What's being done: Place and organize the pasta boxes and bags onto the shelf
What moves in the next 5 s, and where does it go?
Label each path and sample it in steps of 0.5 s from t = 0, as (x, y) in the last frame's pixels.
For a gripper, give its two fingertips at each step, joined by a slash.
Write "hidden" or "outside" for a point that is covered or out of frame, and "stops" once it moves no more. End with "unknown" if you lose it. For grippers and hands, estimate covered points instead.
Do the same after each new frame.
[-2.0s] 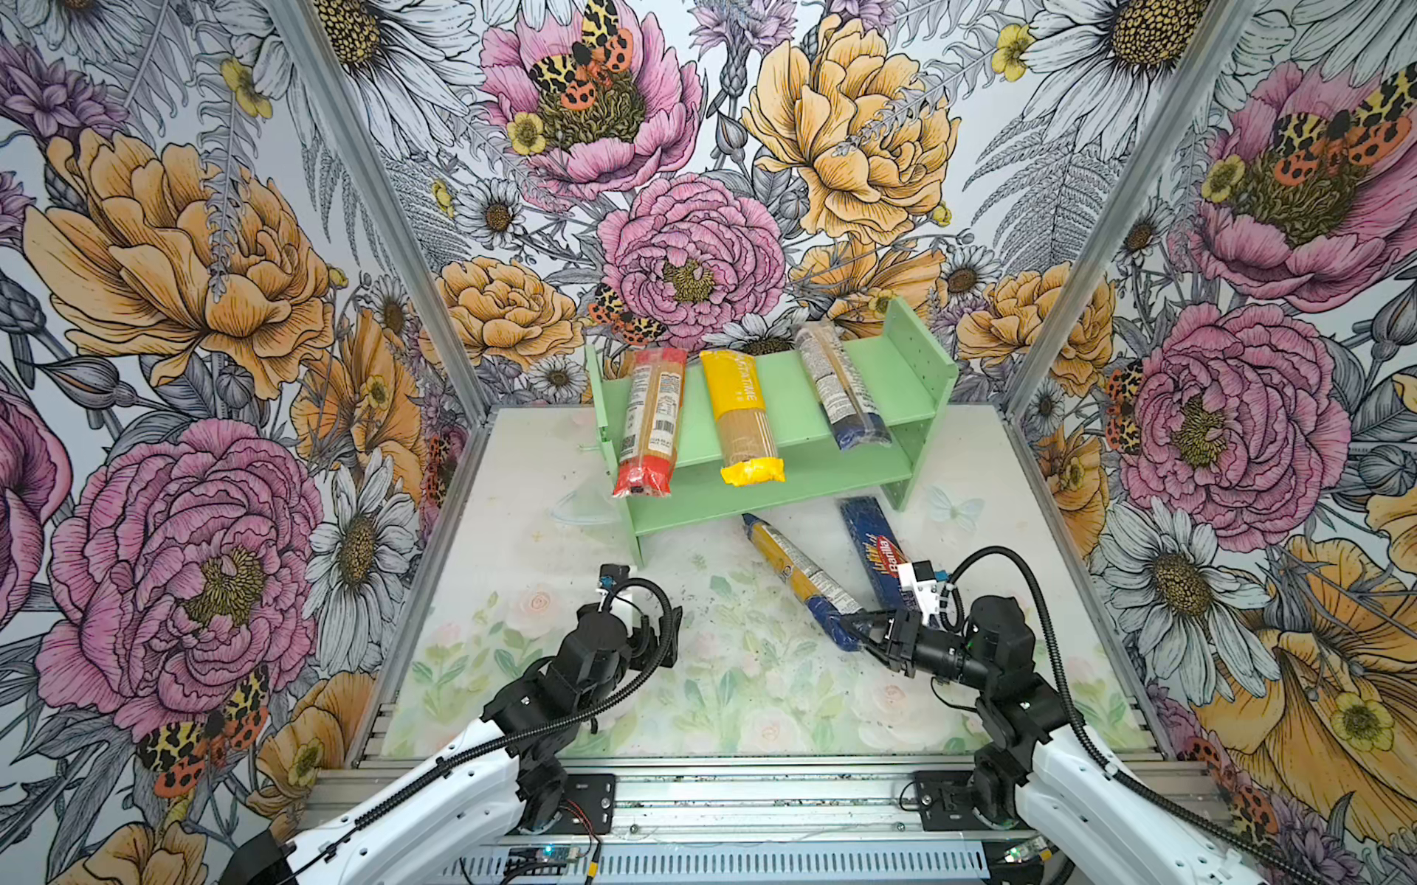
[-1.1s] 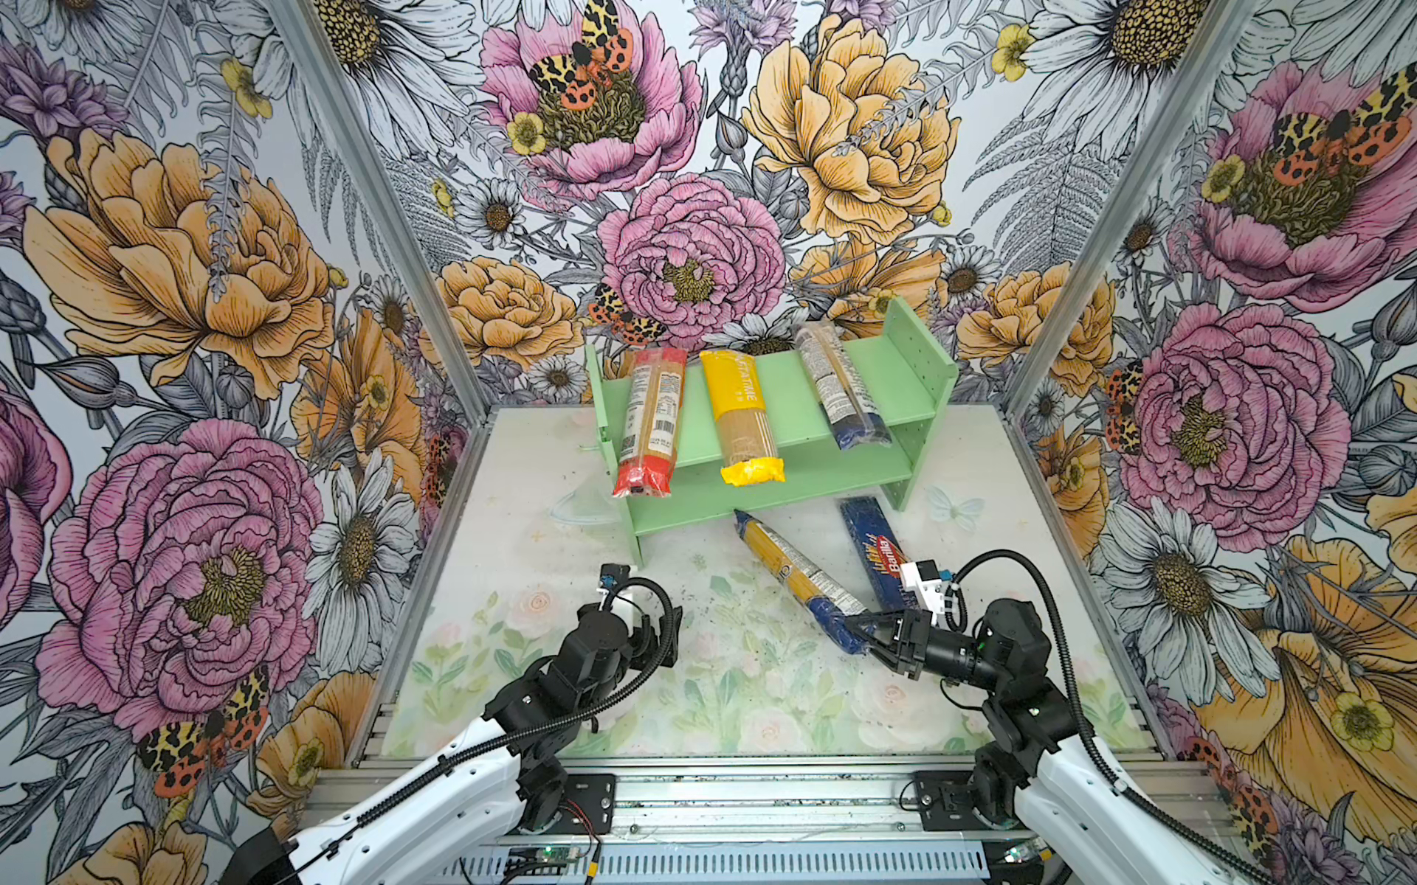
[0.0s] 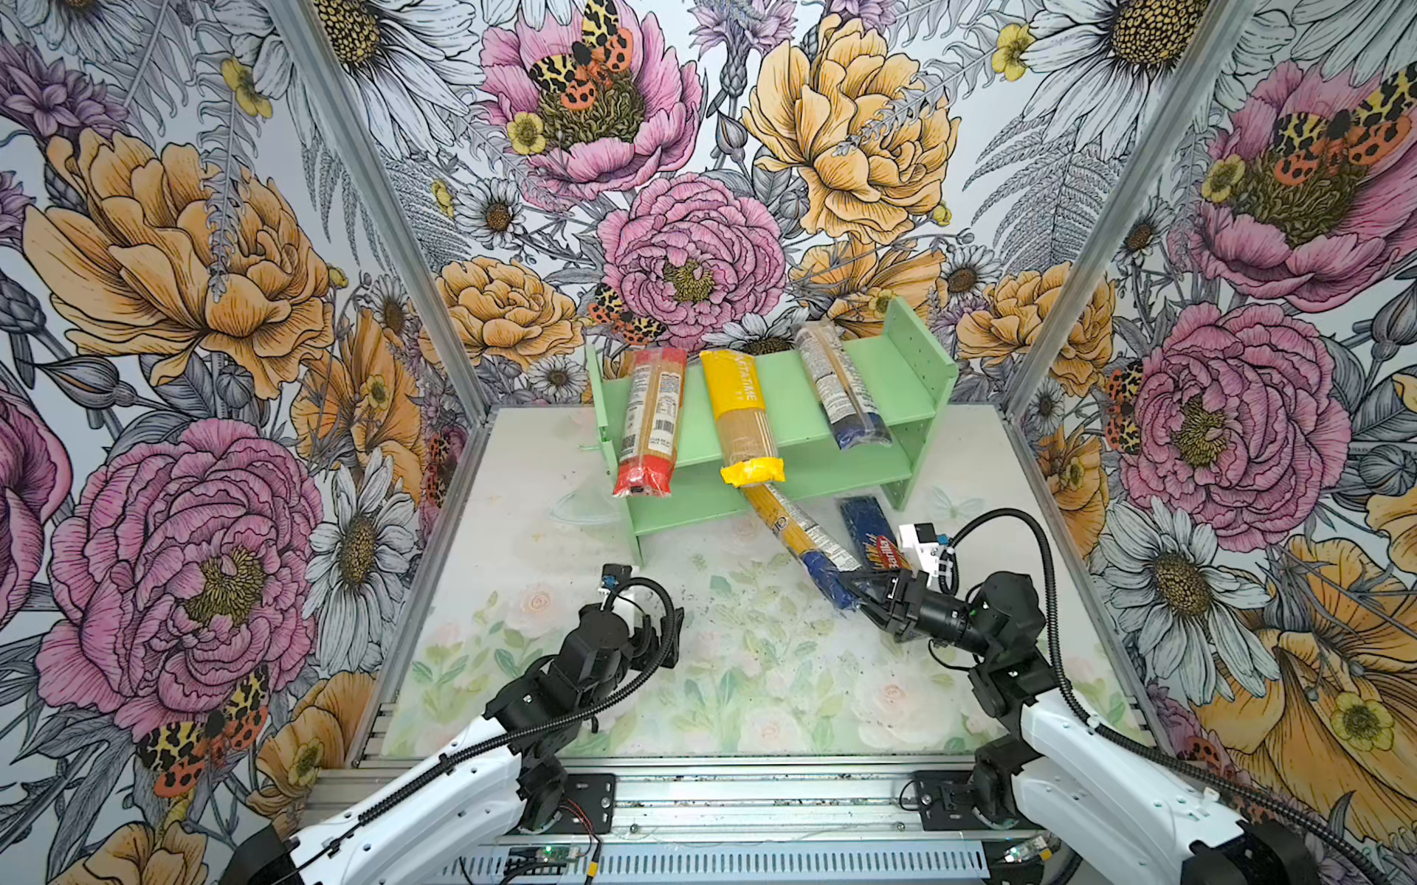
yellow and blue spaghetti bag: (799, 542) (792, 519) (781, 508) (770, 495) (756, 491) (741, 484) (732, 481) (723, 477) stops
robot's right gripper: (840, 576)/(839, 582) (834, 553)/(833, 560) (810, 539)/(810, 545) (795, 530)/(796, 535) (775, 529)/(777, 534) (756, 522)/(758, 528) (736, 522)/(739, 527) (733, 515)/(737, 521) stops

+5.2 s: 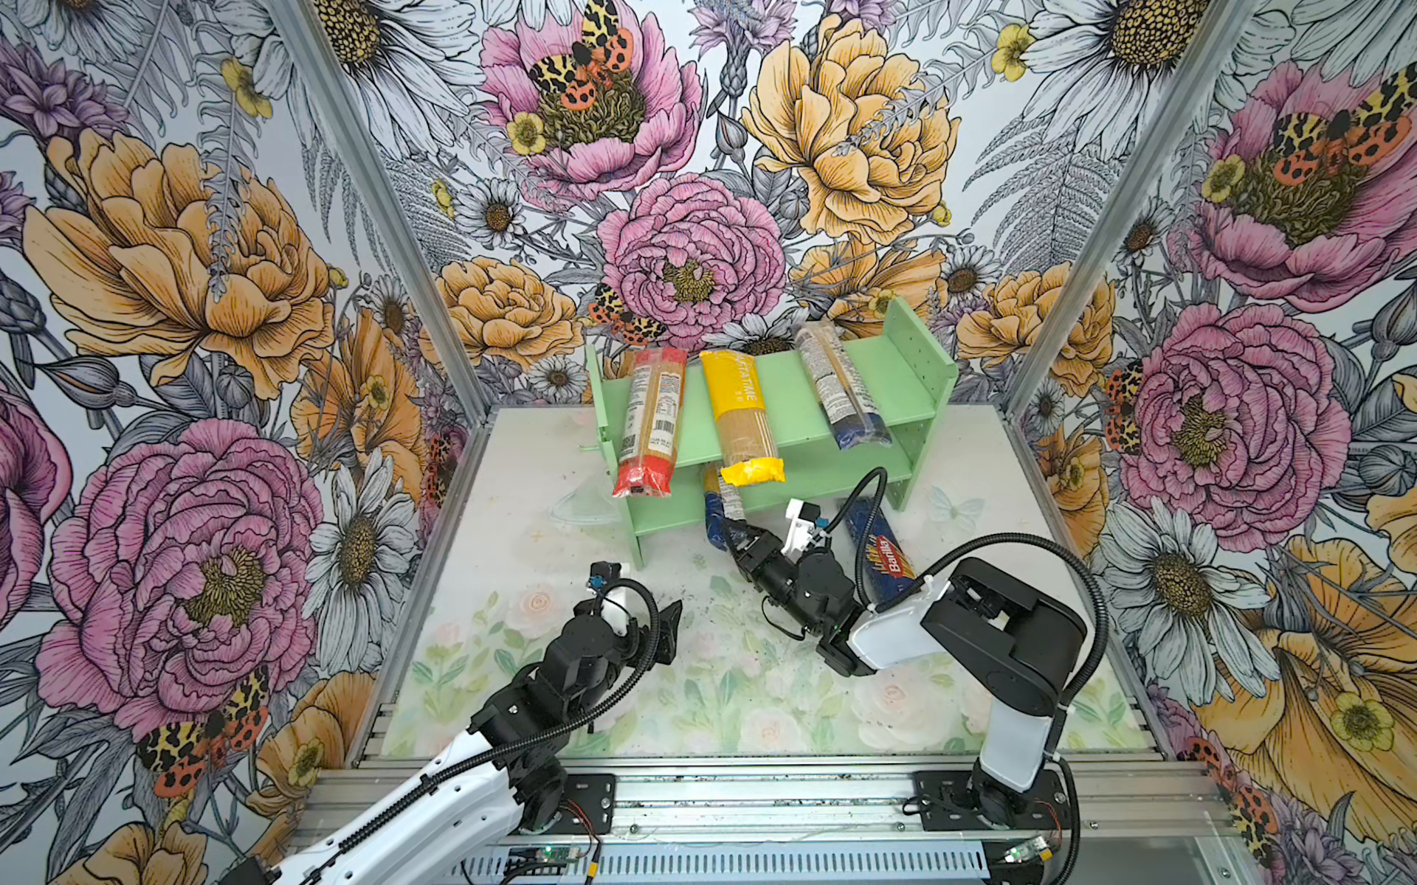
robot's right gripper: (724, 519)/(727, 526) (727, 510)/(730, 521) (733, 505)/(735, 517) (751, 527)/(755, 539) (791, 532)/(805, 541) (854, 570)/(890, 581) (889, 591)/(938, 606) (894, 611)/(950, 627) (884, 615)/(938, 628) (874, 618)/(925, 626) (868, 612)/(914, 619)

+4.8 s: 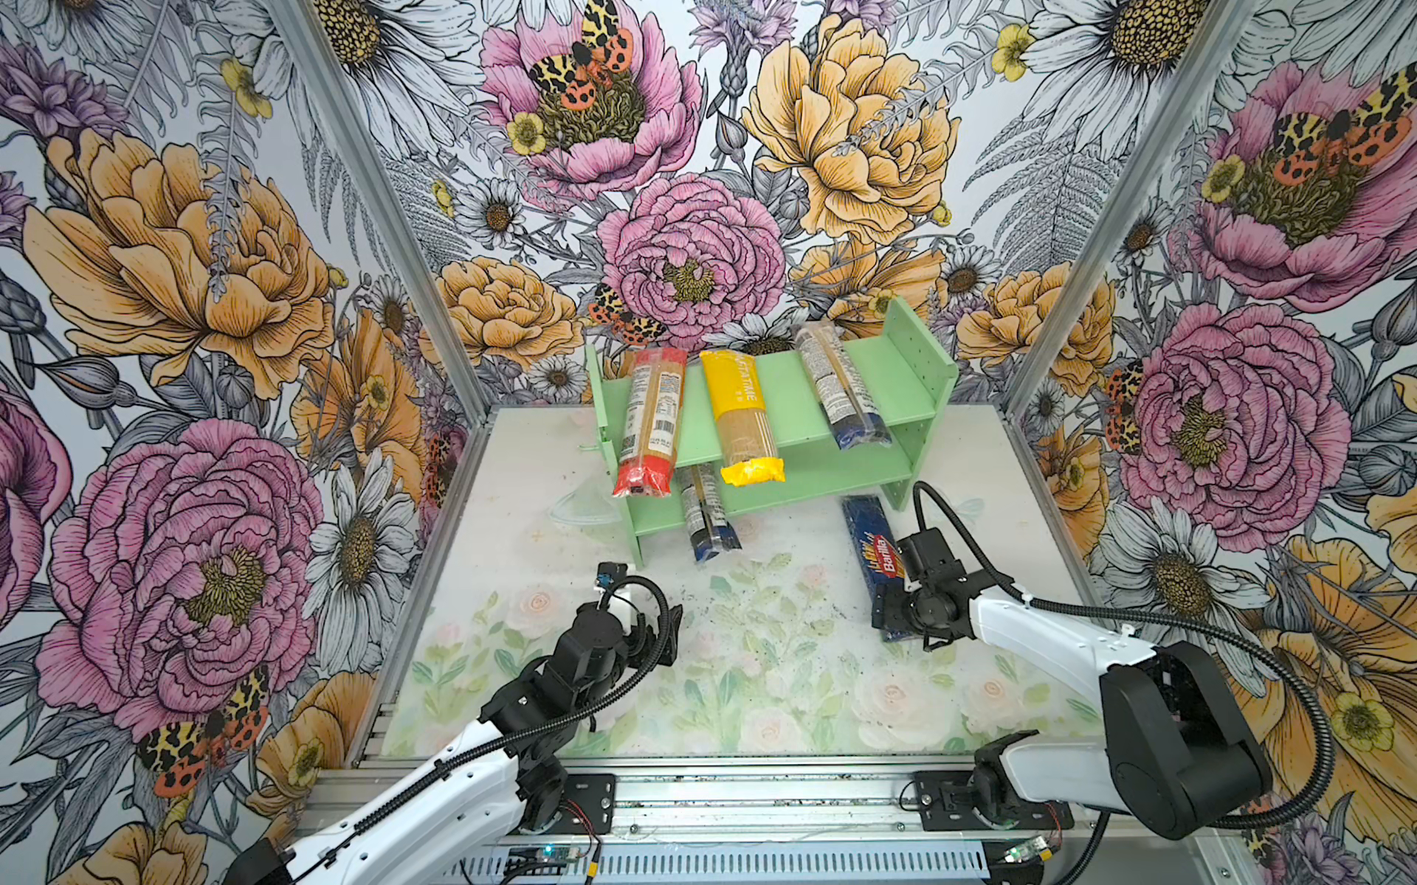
dark blue Barilla pasta pack: (881, 566) (880, 566) (879, 569) (868, 570) (857, 571) (859, 573) (864, 562) (861, 551) (850, 535) (846, 516) (837, 505)
robot's right gripper: (872, 613)/(920, 620) (867, 613)/(905, 618) (874, 617)/(893, 620) (872, 631)/(891, 632) (866, 621)/(885, 619) (873, 620)/(893, 617) (880, 609)/(900, 607) (881, 598)/(901, 594) (870, 580)/(890, 575) (864, 558)/(885, 554) (852, 539)/(872, 536)

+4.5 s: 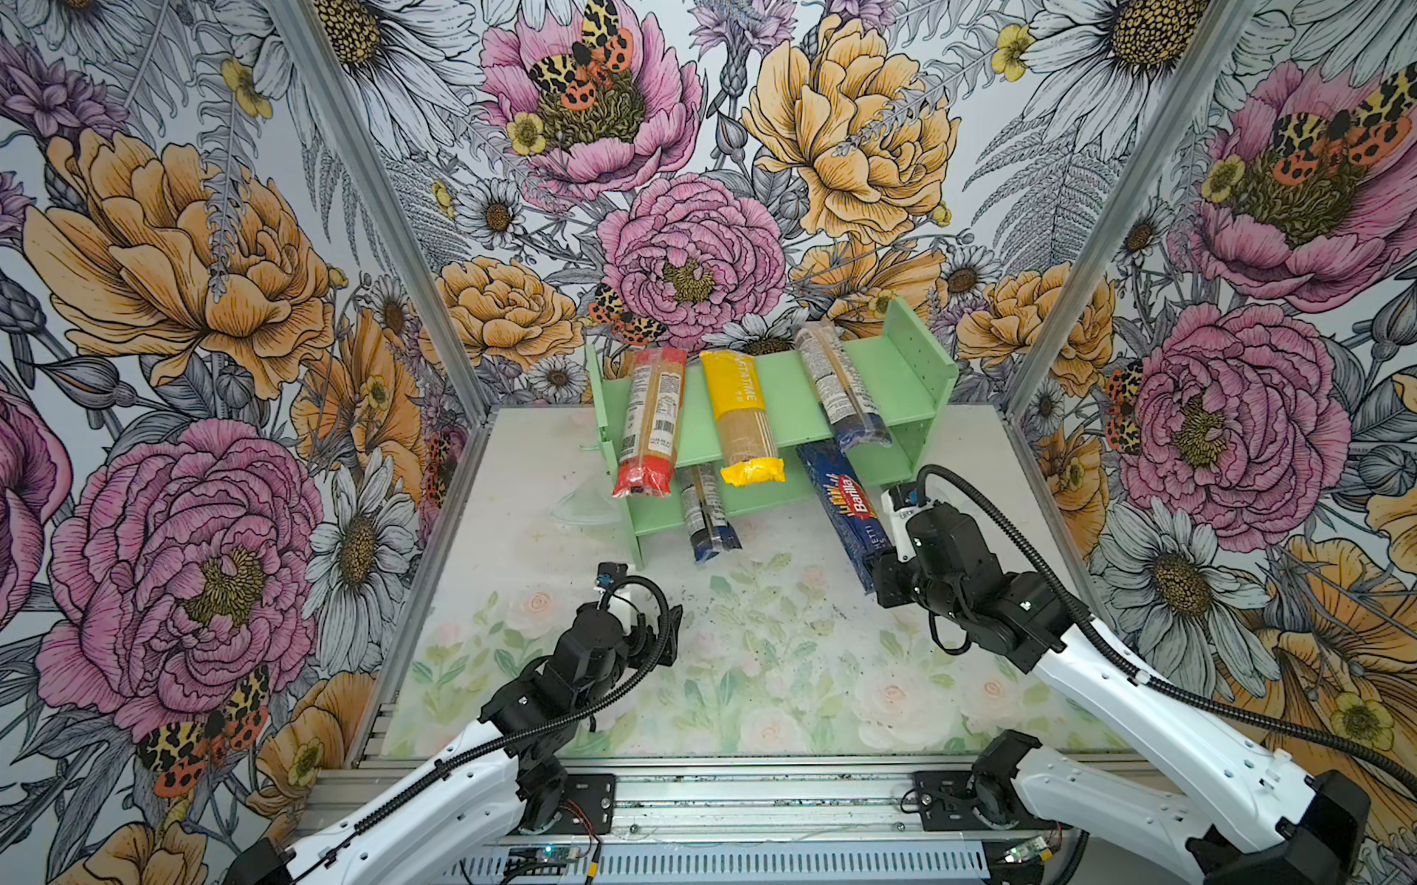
dark blue Barilla pasta pack: (846, 516) (837, 505) (829, 495) (821, 488) (812, 483) (803, 477) stops
robot's right gripper: (864, 558)/(885, 554) (852, 539)/(872, 536) (844, 526)/(863, 523) (831, 527)/(851, 523) (825, 518)/(843, 515) (815, 510)/(834, 507) (812, 501)/(829, 499) (809, 497)/(825, 495) (806, 497)/(829, 494) (800, 486)/(837, 483) (813, 492)/(861, 487)

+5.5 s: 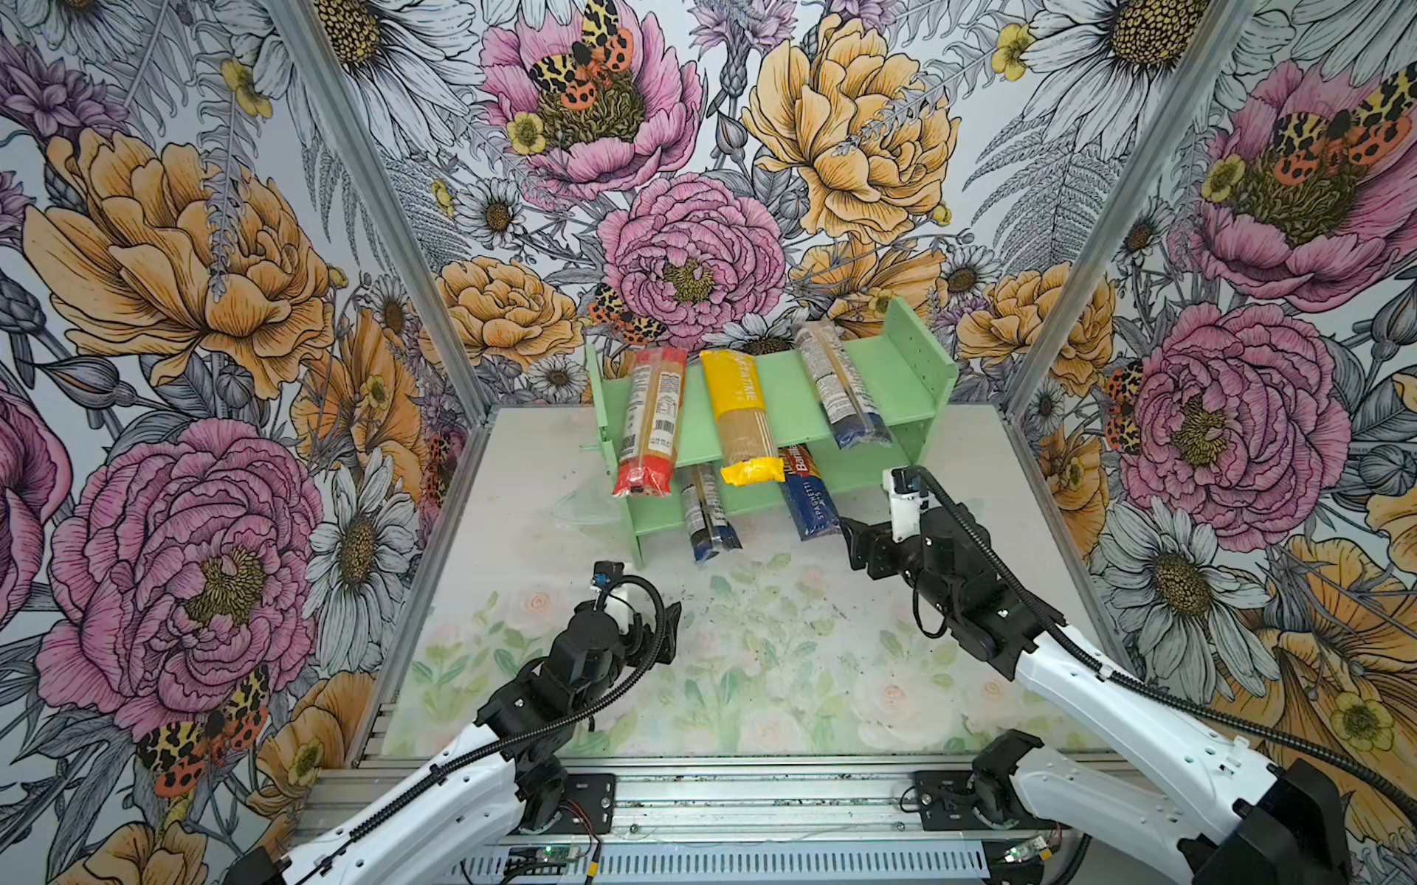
robot's left gripper: (623, 597)/(679, 607) (622, 597)/(678, 606) (612, 589)/(670, 596) (595, 557)/(658, 563) (540, 538)/(603, 532) (521, 534)/(582, 524) (525, 529)/(584, 520) (526, 525)/(584, 517) (525, 518)/(582, 511) (514, 523)/(570, 512) (502, 535)/(557, 521)
robot's right gripper: (841, 521)/(890, 510) (855, 546)/(900, 529) (871, 543)/(915, 528) (883, 544)/(927, 532) (883, 534)/(928, 522) (888, 531)/(934, 520) (897, 526)/(943, 516) (897, 529)/(944, 520) (905, 522)/(952, 514) (913, 515)/(961, 510) (919, 518)/(966, 518)

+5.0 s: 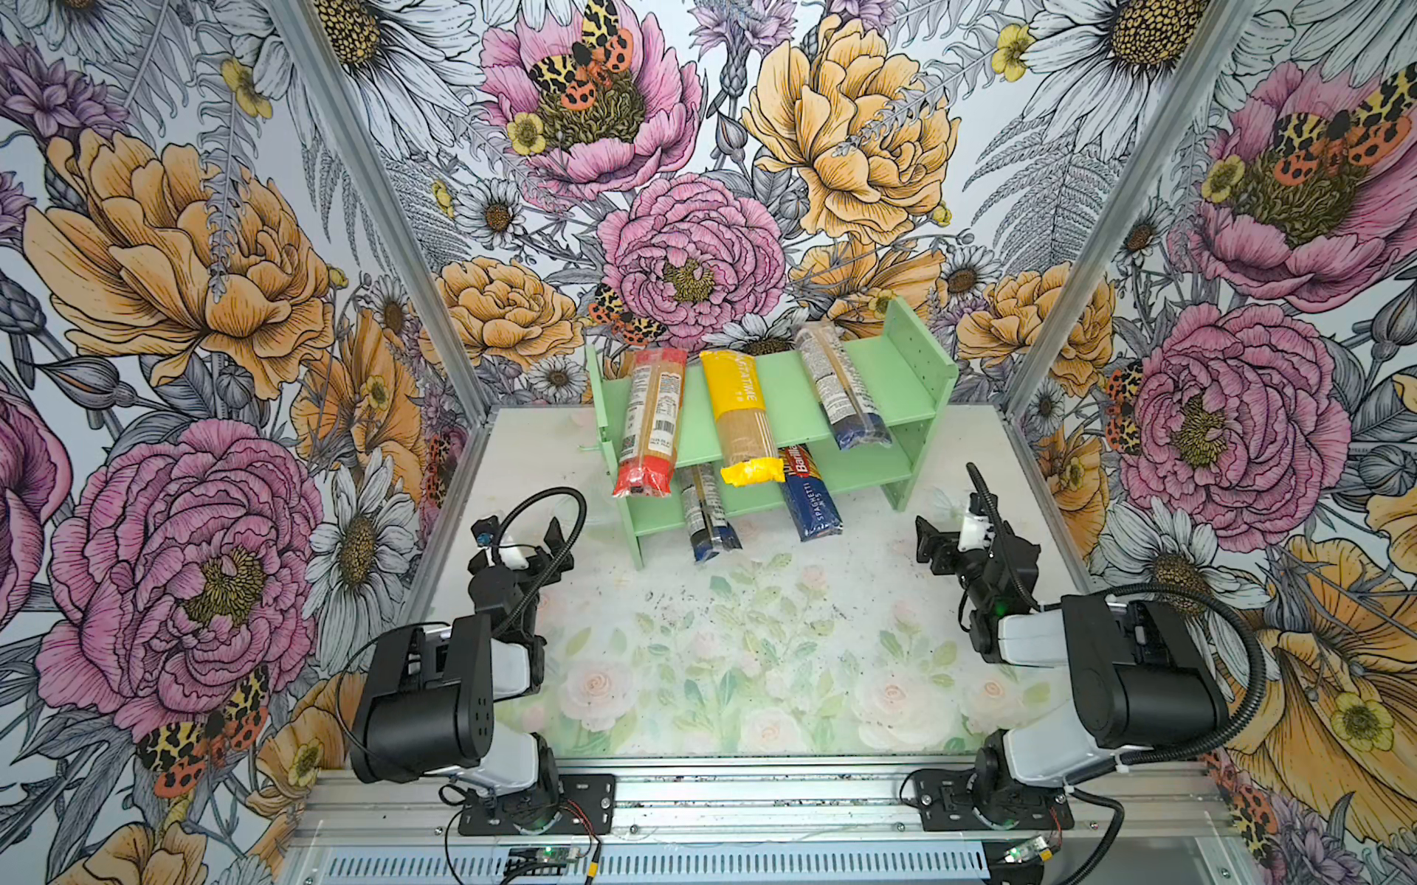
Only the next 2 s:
robot's left gripper: (502, 535)/(557, 520) (506, 523)/(561, 512) (519, 525)/(574, 516) (523, 521)/(578, 513) (536, 513)/(591, 509)

